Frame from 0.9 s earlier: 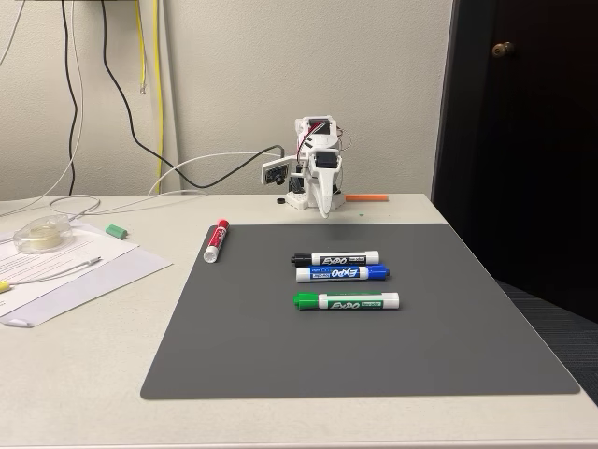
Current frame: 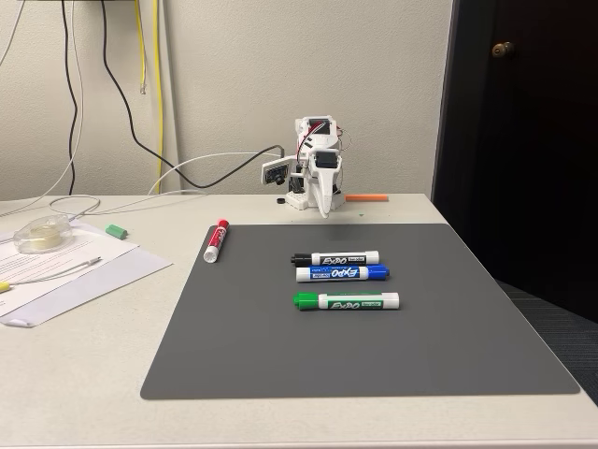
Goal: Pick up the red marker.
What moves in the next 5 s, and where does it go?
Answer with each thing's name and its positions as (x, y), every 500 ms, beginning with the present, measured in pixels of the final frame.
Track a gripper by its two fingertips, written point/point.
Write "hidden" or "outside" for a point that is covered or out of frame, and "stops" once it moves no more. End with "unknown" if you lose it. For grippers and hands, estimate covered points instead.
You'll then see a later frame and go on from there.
white robot gripper: (324, 215)/(325, 218) (324, 215)/(325, 218) (323, 212)/(324, 215) (310, 185)/(312, 188) (274, 158)/(280, 156) (211, 188)/(216, 188) (196, 207)/(206, 209) (211, 220)/(233, 226) (213, 226)/(244, 235) (199, 236)/(235, 243) (195, 241)/(231, 248)

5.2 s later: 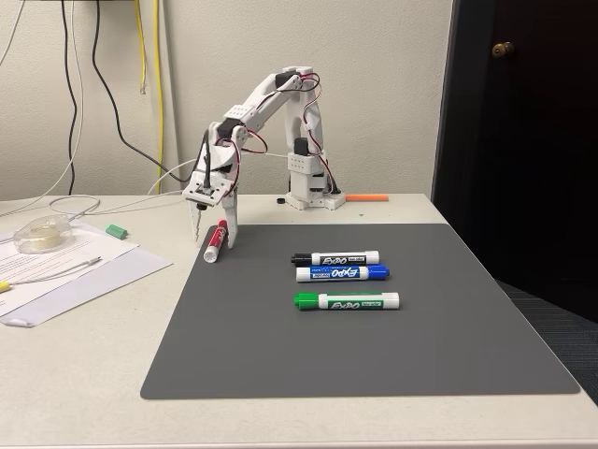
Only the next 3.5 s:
red marker: (217, 240) (217, 240) (214, 240) (215, 237) (229, 228) (244, 220) (270, 166) (305, 104)
white robot gripper: (196, 241)/(231, 248) (194, 243)/(228, 250) (199, 244)/(223, 249) (207, 239)/(222, 244) (221, 230)/(236, 235) (235, 221)/(250, 225) (261, 169)/(271, 168) (297, 111)/(301, 100)

